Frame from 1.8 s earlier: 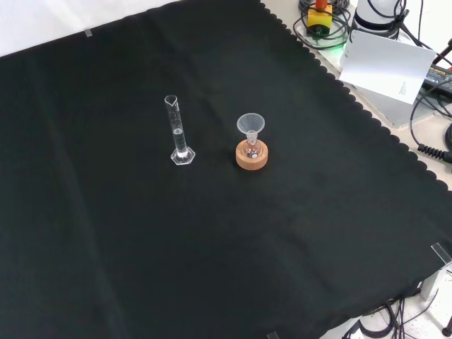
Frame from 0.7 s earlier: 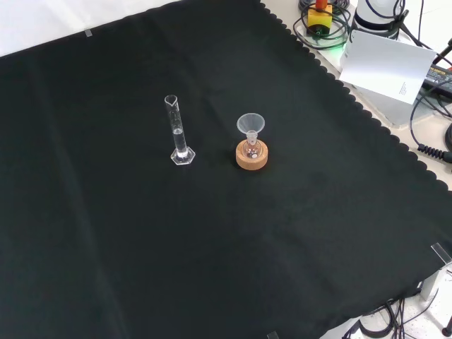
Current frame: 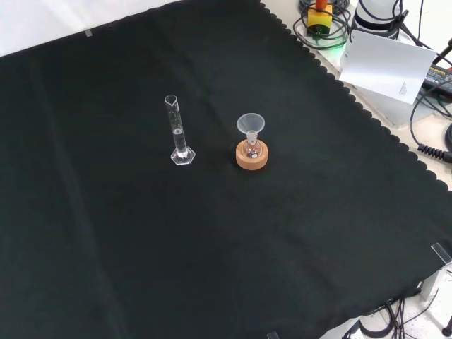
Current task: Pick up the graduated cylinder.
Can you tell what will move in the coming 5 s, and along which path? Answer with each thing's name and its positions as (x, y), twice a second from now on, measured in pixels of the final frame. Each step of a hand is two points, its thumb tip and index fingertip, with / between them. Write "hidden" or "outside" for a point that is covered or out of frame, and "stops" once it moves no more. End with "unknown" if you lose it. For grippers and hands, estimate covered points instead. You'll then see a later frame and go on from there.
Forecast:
white five-fingered robot hand: outside outside outside (184, 38)/(135, 22) (191, 65)/(142, 54) (202, 92)/(158, 90) (201, 100)/(156, 100) (202, 111)/(158, 115) (202, 116)/(160, 121) (201, 121)/(161, 128) (201, 126)/(161, 133)

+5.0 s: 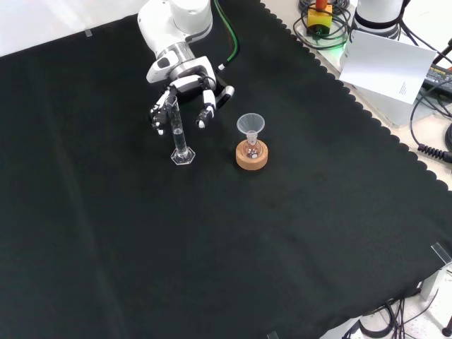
white five-fingered robot hand: (201, 126)/(161, 133) (200, 127)/(163, 136) (198, 127)/(162, 136) (196, 129)/(162, 138) (194, 130)/(163, 140) (193, 132)/(164, 143) (192, 133)/(165, 143) (192, 131)/(169, 141) (191, 131)/(169, 141) (188, 132)/(168, 140) (186, 133)/(167, 139)

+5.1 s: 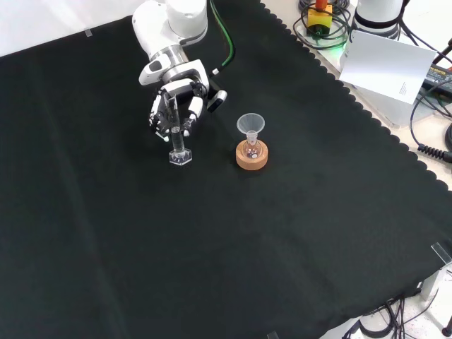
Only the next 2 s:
clear glass graduated cylinder: (176, 132) (175, 125) (175, 117) (181, 104) (191, 92)
white five-fingered robot hand: (186, 133)/(167, 139) (185, 129)/(166, 133) (185, 123)/(167, 124) (191, 112)/(172, 113) (201, 101)/(182, 102)

